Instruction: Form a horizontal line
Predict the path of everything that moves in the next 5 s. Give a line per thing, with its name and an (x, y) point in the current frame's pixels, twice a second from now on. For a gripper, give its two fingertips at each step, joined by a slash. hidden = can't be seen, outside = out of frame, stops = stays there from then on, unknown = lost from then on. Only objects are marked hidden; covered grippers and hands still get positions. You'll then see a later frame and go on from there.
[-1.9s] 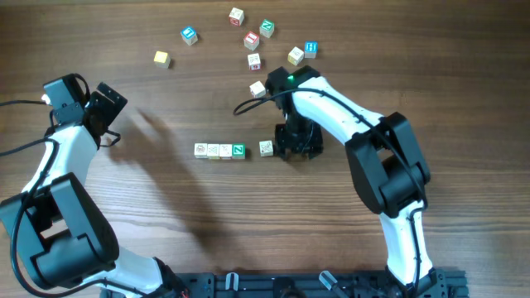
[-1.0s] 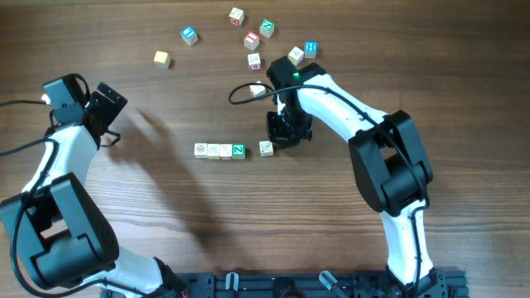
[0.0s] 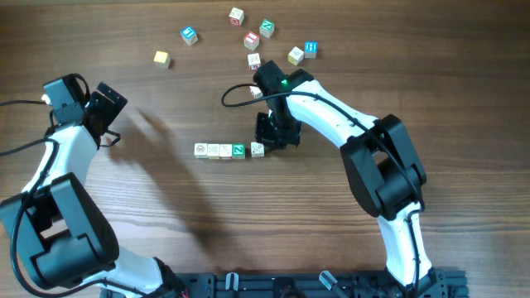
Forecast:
robot's right gripper: (267, 149)/(268, 149) (273, 150)/(274, 150) (273, 149)/(274, 150) (264, 150)/(264, 150) (264, 145)/(266, 146) (261, 142)/(264, 142) (259, 145)/(261, 145) (260, 147)/(265, 148) (271, 142)/(271, 142) (310, 101)/(347, 106) (305, 66)/(341, 70)

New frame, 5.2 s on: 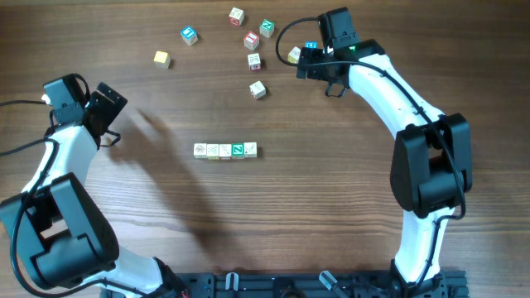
robot's left gripper: (92, 127)/(116, 97) (92, 127)/(116, 97) (95, 140)/(119, 110) (99, 167)/(125, 136) (112, 142)/(144, 121) (115, 150)/(150, 136) (119, 158)/(154, 147) (127, 166)/(160, 152) stops

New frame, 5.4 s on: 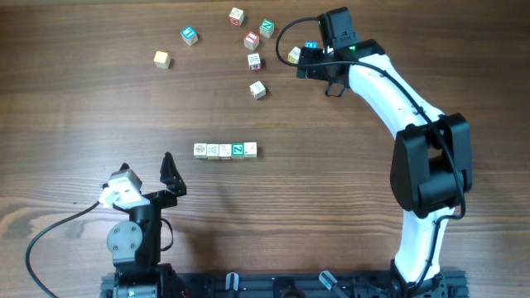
robot's right gripper: (305, 65)/(341, 70) (305, 65)/(341, 70) (305, 65)/(341, 70) (305, 65)/(341, 70) (305, 65)/(341, 70) (314, 27)/(357, 33) (343, 73)/(390, 78) (342, 100)/(386, 105) (341, 144)/(382, 148) (349, 157)/(389, 160) (353, 163)/(392, 164)

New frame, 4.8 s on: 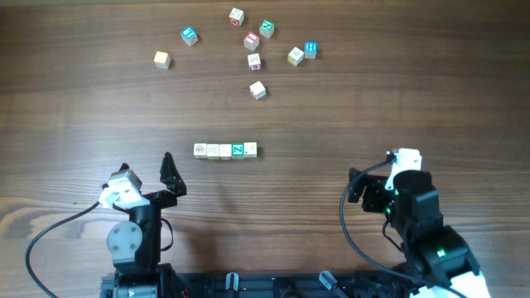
robot's right gripper: (352, 170)/(391, 173) (361, 150)/(400, 148) (370, 152)/(407, 150) (369, 152)/(407, 151) (371, 152)/(408, 151) (371, 152)/(408, 151) (360, 159)/(406, 147) stops

